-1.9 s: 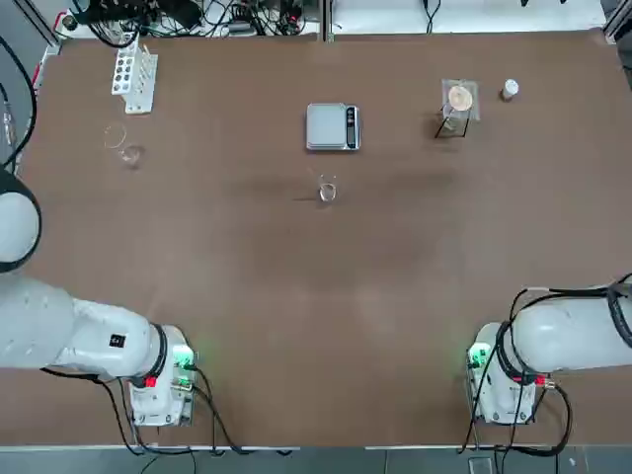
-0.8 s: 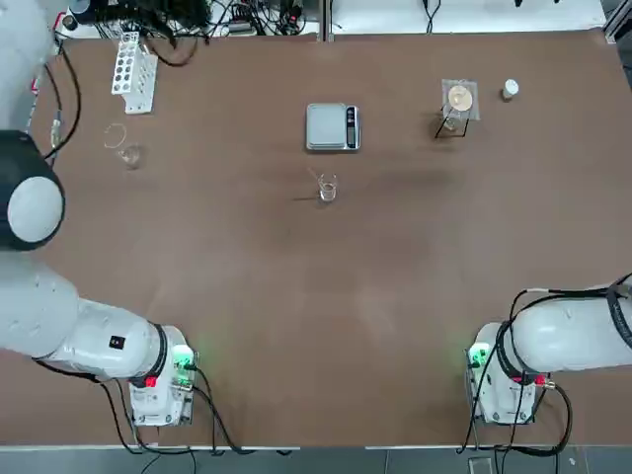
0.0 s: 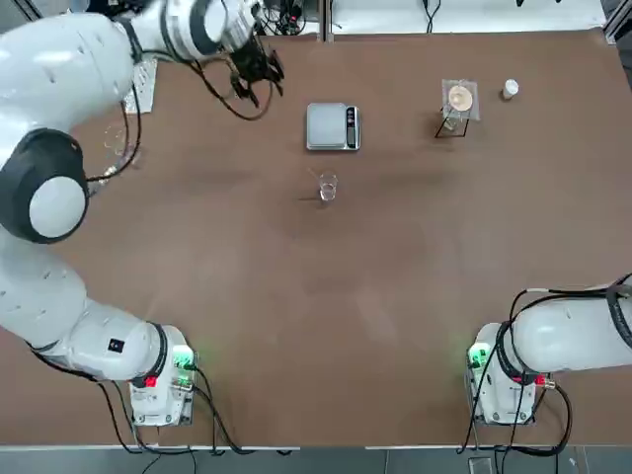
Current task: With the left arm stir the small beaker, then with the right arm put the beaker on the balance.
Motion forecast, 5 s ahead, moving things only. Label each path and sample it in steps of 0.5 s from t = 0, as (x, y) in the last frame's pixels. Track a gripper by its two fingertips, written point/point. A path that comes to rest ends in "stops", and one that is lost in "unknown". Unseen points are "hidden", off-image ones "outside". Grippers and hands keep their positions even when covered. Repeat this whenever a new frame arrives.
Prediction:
left gripper: (258, 107)/(282, 95) (284, 140)/(302, 132) (301, 163)/(316, 158) (303, 170)/(318, 165) (304, 175)/(318, 172) (305, 178)/(317, 175) (307, 178)/(316, 175) (309, 178)/(316, 175) (312, 177)/(318, 174) stops

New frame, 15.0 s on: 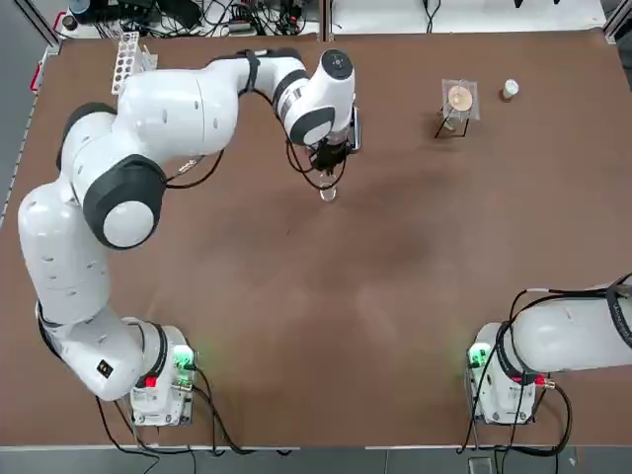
glass stirring rod: (329, 177) (328, 173) (329, 168) (329, 165) (309, 143) (242, 114) (167, 98) (110, 112) (95, 125) (104, 130) (112, 143)
left gripper: (327, 174)/(331, 174) (326, 169)/(330, 169) (327, 163)/(331, 163) (327, 161)/(331, 161) (304, 137)/(308, 136) (236, 102)/(240, 101) (159, 86)/(163, 84) (99, 100)/(102, 98) (80, 115)/(83, 113) (89, 118)/(92, 117) (98, 133)/(101, 130)
right gripper: (517, 7)/(556, 3) (517, 7)/(556, 3) (517, 7)/(556, 3) (515, 7)/(553, 3) (511, 8)/(549, 4) (502, 13)/(540, 9) (494, 17)/(531, 13) (485, 22)/(518, 15) (463, 30)/(488, 14) (408, 56)/(414, 43) (386, 80)/(398, 56)

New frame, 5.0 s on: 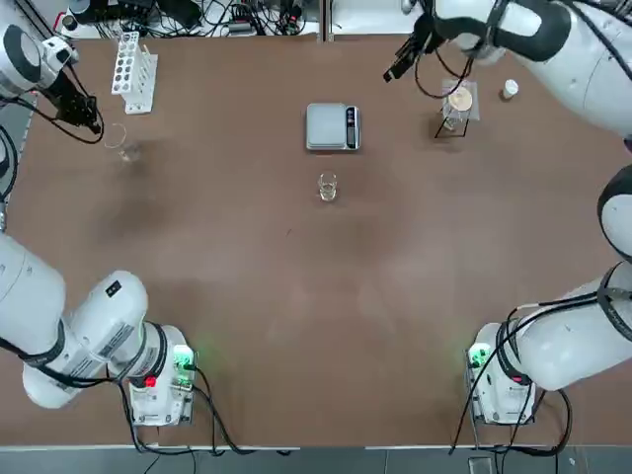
left gripper: (98, 133)/(101, 130) (99, 136)/(102, 133) (98, 136)/(104, 131) (92, 130)/(100, 126) (86, 124)/(95, 121) (81, 112)/(93, 109) (79, 73)/(99, 71) (77, 34)/(105, 33) outside outside outside
right gripper: (386, 80)/(398, 56) (371, 107)/(380, 79) (363, 128)/(372, 99) (364, 143)/(371, 114) (364, 159)/(370, 129) (363, 174)/(368, 143) (357, 183)/(362, 153) (351, 192)/(356, 162) (343, 193)/(348, 165) (337, 197)/(342, 168) (334, 201)/(339, 172)

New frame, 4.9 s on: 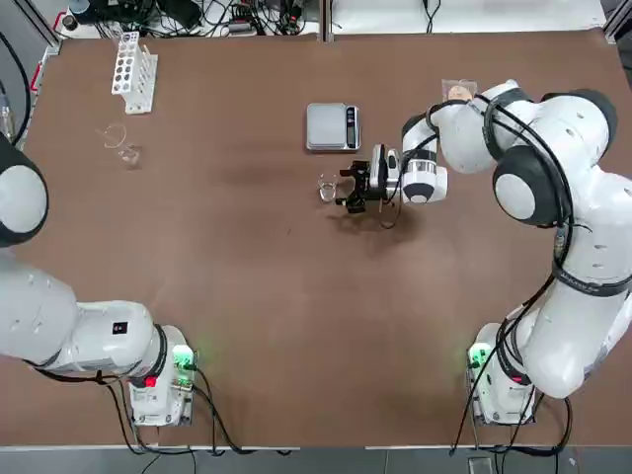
small glass beaker: (328, 188) (328, 188) (328, 186) (328, 185) (327, 180) (325, 159) (324, 136) (326, 122) (329, 115) stops
right gripper: (335, 201)/(340, 173) (330, 199)/(334, 171) (328, 197)/(332, 172) (326, 194)/(330, 174) (324, 188)/(327, 171) (321, 165)/(325, 148) (319, 140)/(325, 123) (321, 126)/(327, 111) (325, 119)/(332, 106) stops

